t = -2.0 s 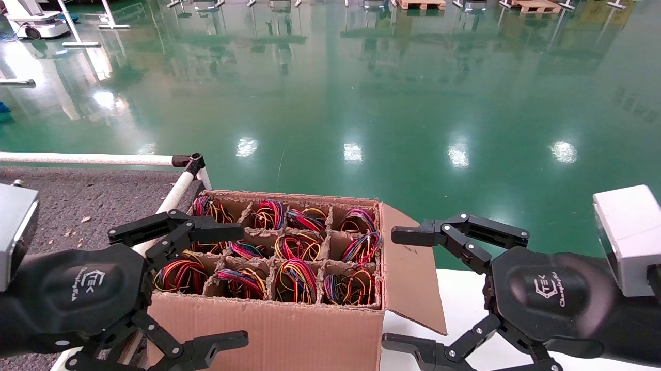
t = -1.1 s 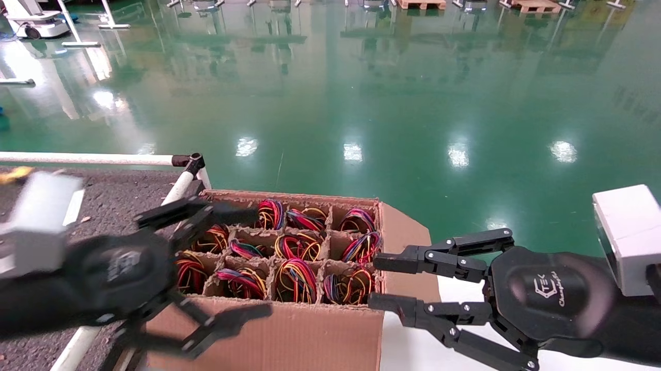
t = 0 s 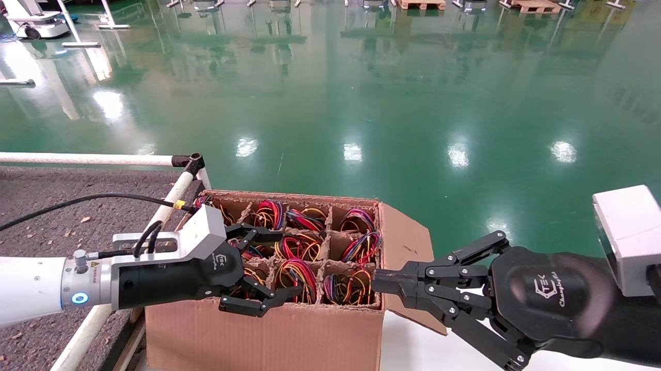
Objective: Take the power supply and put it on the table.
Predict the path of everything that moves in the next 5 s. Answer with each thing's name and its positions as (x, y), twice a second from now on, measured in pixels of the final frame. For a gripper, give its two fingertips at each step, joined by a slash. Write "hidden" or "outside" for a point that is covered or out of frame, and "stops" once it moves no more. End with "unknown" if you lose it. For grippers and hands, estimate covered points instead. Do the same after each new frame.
gray power supply with colored cables: (296, 293) (296, 293) (296, 293) (296, 292) (295, 286) (279, 250) (213, 178) (146, 106) (139, 111) (151, 107) (142, 107)
left gripper: (282, 235)/(302, 291) (294, 242)/(309, 288) (299, 252)/(310, 279) (301, 263)/(308, 272) (299, 252)/(304, 258) (277, 187)/(283, 194) (199, 108)/(206, 114) (122, 29)/(129, 34) (123, 19)/(130, 24) (120, 21)/(127, 26) (106, 33)/(113, 37)
right gripper: (375, 277)/(374, 285) (374, 270)/(370, 293) (382, 250)/(374, 318) (390, 237)/(380, 337) (395, 234)/(384, 343) stops

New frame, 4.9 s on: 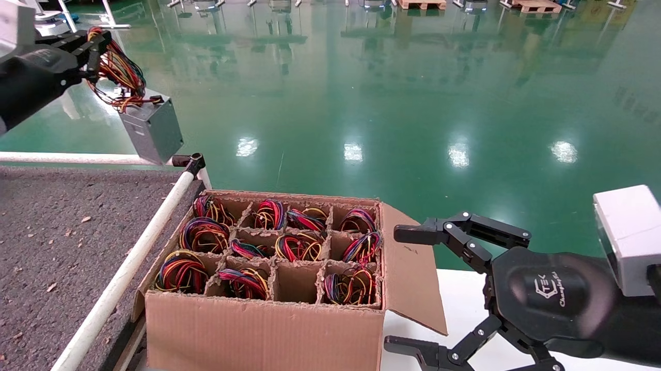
gray power supply with colored cables: (140, 105) (148, 116) (138, 133) (146, 146) (156, 157) (152, 162) (151, 163) (149, 163) stops
left gripper: (102, 32)/(109, 36) (119, 36)/(126, 40) (112, 60)/(119, 63) (122, 78)/(130, 81) (134, 92)/(141, 96) (128, 105)/(135, 109) (124, 108)/(135, 114) (117, 107)/(140, 117) (108, 105)/(146, 120) (99, 103)/(152, 124) (106, 64)/(160, 80)

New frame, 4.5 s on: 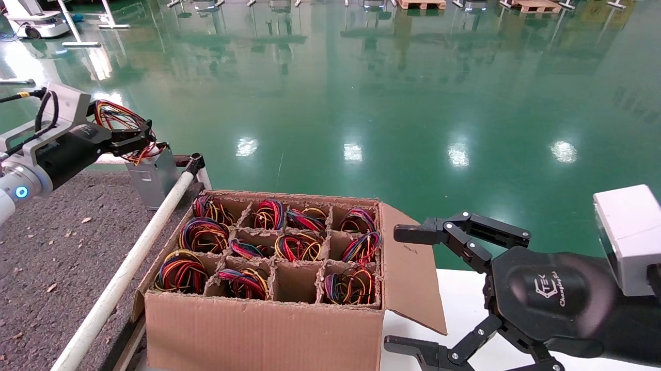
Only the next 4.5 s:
left gripper: (99, 103)/(152, 124) (106, 64)/(160, 80) (113, 25)/(168, 37) (115, 1)/(171, 9) (112, 0)/(168, 5) (108, 0)/(165, 0) (165, 103)/(199, 152) (221, 205)/(233, 303) (244, 244)/(247, 358) (244, 237)/(247, 346)

